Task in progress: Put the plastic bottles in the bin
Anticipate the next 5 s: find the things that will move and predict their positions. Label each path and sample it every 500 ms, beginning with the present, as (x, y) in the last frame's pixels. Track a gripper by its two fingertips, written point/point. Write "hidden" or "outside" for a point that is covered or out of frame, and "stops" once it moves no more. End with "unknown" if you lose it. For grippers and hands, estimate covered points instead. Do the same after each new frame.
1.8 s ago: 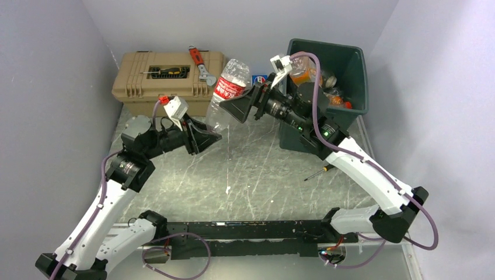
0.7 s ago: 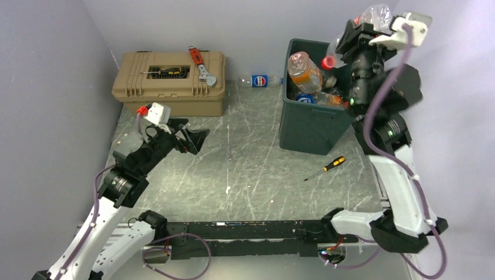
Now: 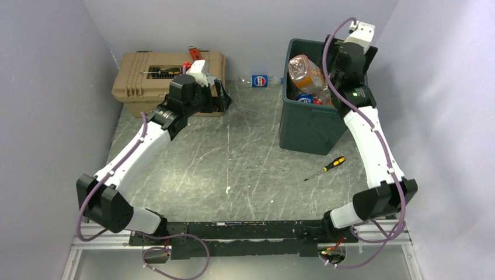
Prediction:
robot's left gripper: (212, 100)/(232, 100) (220, 96)/(238, 94) (243, 93)/(261, 90) (244, 88)/(264, 87) (254, 65)/(273, 65) (247, 83)/(263, 76) (258, 91)/(268, 80) (251, 87)/(252, 75) (249, 85)/(249, 85) (250, 94)/(254, 85) (254, 104)/(265, 94)
robot's right gripper: (330, 51)/(357, 59) (332, 52)/(356, 57) (319, 102)/(340, 100) (331, 108)/(353, 113) (347, 111)/(368, 123) (353, 121)/(373, 130) (352, 127)/(374, 133) (347, 129)/(369, 134) (341, 132)/(364, 137) (343, 137)/(365, 142) (356, 142)/(377, 146)

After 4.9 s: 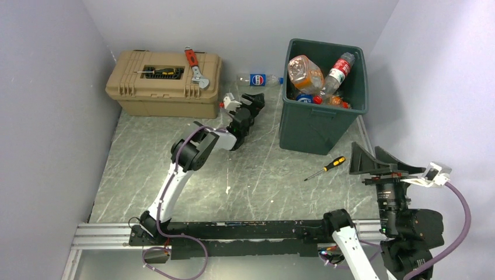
clear bottle with red label: (338, 74) (338, 74) (338, 74) (338, 74) (338, 74) (338, 74) (337, 75) (350, 104) (346, 108) (283, 124) (228, 129)
dark green bin: (323, 96) (323, 96) (323, 96) (323, 96) (323, 96) (323, 96) (322, 97) (328, 113) (324, 117) (260, 125) (204, 132)
large bottle with orange label: (306, 73) (306, 73) (306, 73) (306, 73) (306, 73) (306, 73) (306, 74) (316, 87) (310, 95) (250, 107) (190, 125)
yellow and black screwdriver: (326, 168) (326, 168) (326, 168) (326, 168) (326, 168) (326, 168) (326, 168) (326, 169) (332, 176) stops
robot's left gripper: (253, 104)/(263, 94) (260, 110)/(275, 103) (256, 75)/(285, 74) (273, 71)/(298, 84) (266, 70)/(286, 81) (273, 82)/(290, 90) (282, 84)/(292, 88) (287, 84)/(287, 84) (281, 91)/(282, 92) (223, 102)/(224, 103) (158, 126)/(160, 127)
robot's right gripper: (355, 141)/(377, 145) (362, 145)/(383, 149) (362, 146)/(382, 149) (362, 147)/(382, 150) (360, 147)/(379, 150) (357, 146)/(376, 150) (357, 146)/(376, 150) (357, 146)/(376, 150) (357, 141)/(376, 146) (357, 126)/(374, 134) (328, 109)/(343, 122)

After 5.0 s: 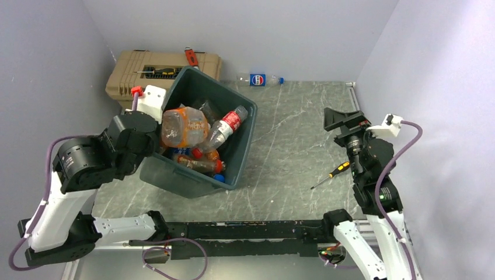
clear bottle with red label: (224, 129) (207, 103) (214, 100) stops
Pepsi bottle with blue cap: (259, 80) (259, 80) (259, 80) (259, 80) (259, 80) (258, 81) (258, 86) (269, 92) (305, 68) (319, 98) (311, 112)
dark green bin: (199, 132) (191, 123) (198, 121) stops
robot's left gripper: (158, 126)/(159, 126) (144, 128)/(146, 128) (147, 130)/(176, 131) (135, 137)/(165, 135) (131, 134)/(160, 131) (131, 135)/(160, 131) (131, 135)/(160, 131) (120, 137)/(149, 132) (127, 102)/(157, 104) (250, 71)/(259, 100) (289, 112)/(284, 140)
robot's right gripper: (326, 108)/(340, 121) (292, 110)/(305, 122) (285, 102)/(296, 116) (281, 77)/(285, 92) (278, 72)/(277, 86) (277, 74)/(276, 83) (276, 79)/(276, 84) (291, 81)/(292, 86) (339, 45)/(342, 50) (342, 71)/(347, 69) (314, 93)/(318, 91)

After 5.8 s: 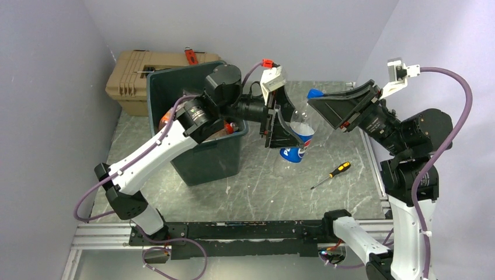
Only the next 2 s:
clear bottle with red label: (214, 104) (214, 104) (217, 105) (223, 107) (224, 106)
Pepsi bottle with blue cap: (300, 133) (262, 101) (211, 60) (215, 73) (202, 74)
robot's left gripper: (305, 123)/(305, 145) (294, 109)/(297, 120) (189, 41)/(213, 53) (193, 74)/(221, 81) (169, 93)/(197, 96)
robot's right gripper: (310, 97)/(313, 94) (315, 102)/(326, 91) (320, 117)/(337, 114) (317, 119)/(335, 119) (310, 121)/(328, 123)

